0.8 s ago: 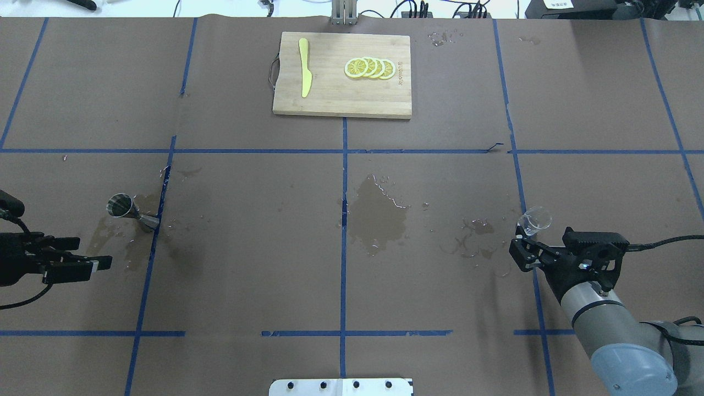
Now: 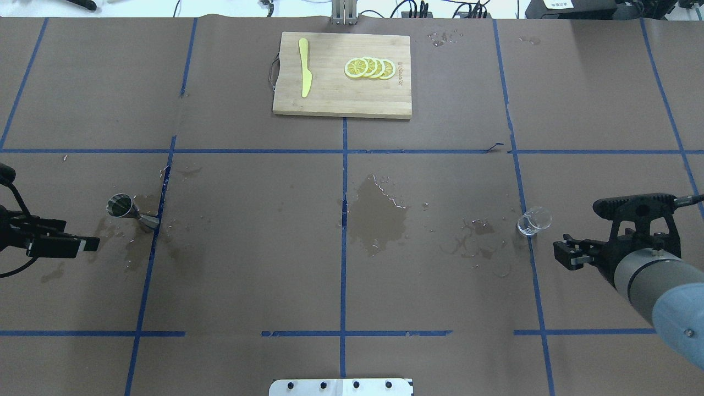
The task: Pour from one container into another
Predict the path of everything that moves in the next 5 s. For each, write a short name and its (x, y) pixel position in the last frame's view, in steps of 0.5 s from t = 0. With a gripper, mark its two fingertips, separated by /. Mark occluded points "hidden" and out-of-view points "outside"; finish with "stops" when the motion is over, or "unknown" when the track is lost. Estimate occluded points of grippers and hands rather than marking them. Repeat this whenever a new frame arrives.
robot's left gripper: (64, 223)/(95, 240) (9, 135)/(48, 159) outside outside outside outside outside outside outside outside outside
robot's right gripper: (569, 237)/(626, 231) (625, 198)/(684, 184) outside outside outside outside outside outside outside stops

